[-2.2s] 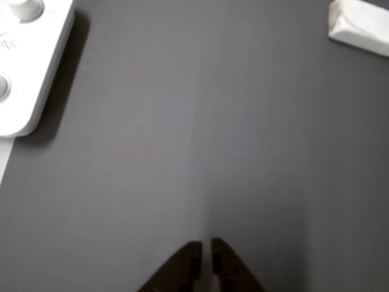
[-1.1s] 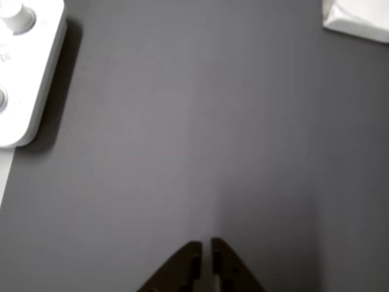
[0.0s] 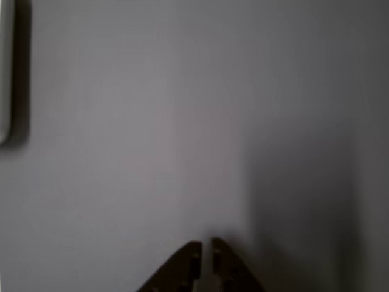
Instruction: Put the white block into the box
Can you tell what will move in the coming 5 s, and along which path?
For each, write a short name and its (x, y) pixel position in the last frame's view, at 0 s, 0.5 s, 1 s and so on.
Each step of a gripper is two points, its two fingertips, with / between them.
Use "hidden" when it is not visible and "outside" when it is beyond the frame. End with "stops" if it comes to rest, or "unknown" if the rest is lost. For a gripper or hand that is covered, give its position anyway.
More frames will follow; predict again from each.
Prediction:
white block: hidden hidden hidden hidden (203, 147) (202, 168) (202, 188) (201, 205) (201, 219) (201, 228) (190, 227)

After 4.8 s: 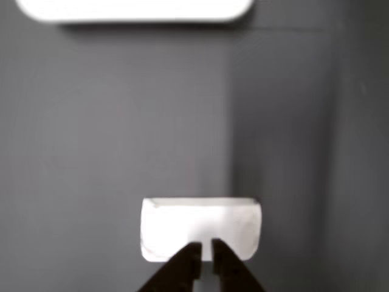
white block: (201, 229) (173, 223) (162, 214) (168, 207) (174, 201) (177, 196) (170, 191) (144, 188) (140, 200) (142, 213) (144, 225)
black gripper: (197, 243)/(216, 240) (197, 244)/(216, 240) (197, 244)/(216, 240) (184, 242)/(216, 240) (171, 240)/(216, 239) (146, 240)/(215, 239) (74, 246)/(215, 239) (64, 246)/(215, 238) (72, 244)/(215, 238) (75, 242)/(215, 238) (76, 241)/(215, 238)

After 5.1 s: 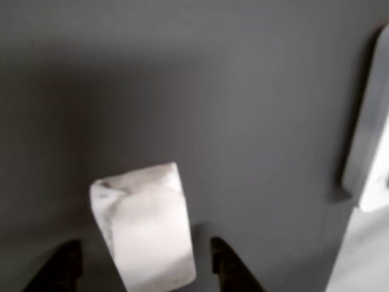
white block: (145, 228) (145, 229) (145, 231) (171, 232) (175, 231) (177, 231) stops
black gripper: (77, 240)/(215, 238) (89, 238)/(215, 238) (101, 237)/(215, 238) (130, 235)/(217, 238) (135, 235)/(218, 238) (137, 235)/(218, 238) (141, 236)/(219, 238) stops

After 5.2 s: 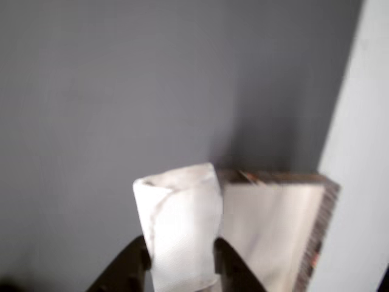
white block: (179, 229) (179, 229) (179, 229) (179, 229) (179, 229) (178, 228) (164, 229) (135, 215) (208, 201) (303, 209) (387, 219)
black gripper: (142, 237)/(218, 238) (142, 237)/(218, 238) (142, 237)/(218, 238) (142, 237)/(218, 238) (142, 237)/(218, 238) (140, 237)/(217, 238) (94, 240)/(215, 238) (62, 246)/(216, 238) (137, 236)/(215, 238) (197, 243)/(216, 240) (197, 243)/(216, 240)

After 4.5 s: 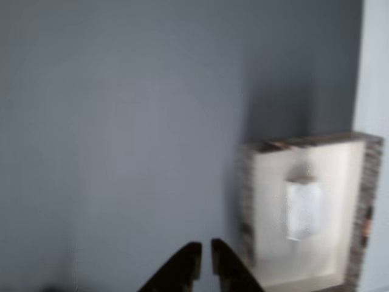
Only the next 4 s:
white block: (303, 209) (387, 219) hidden hidden hidden hidden hidden hidden hidden

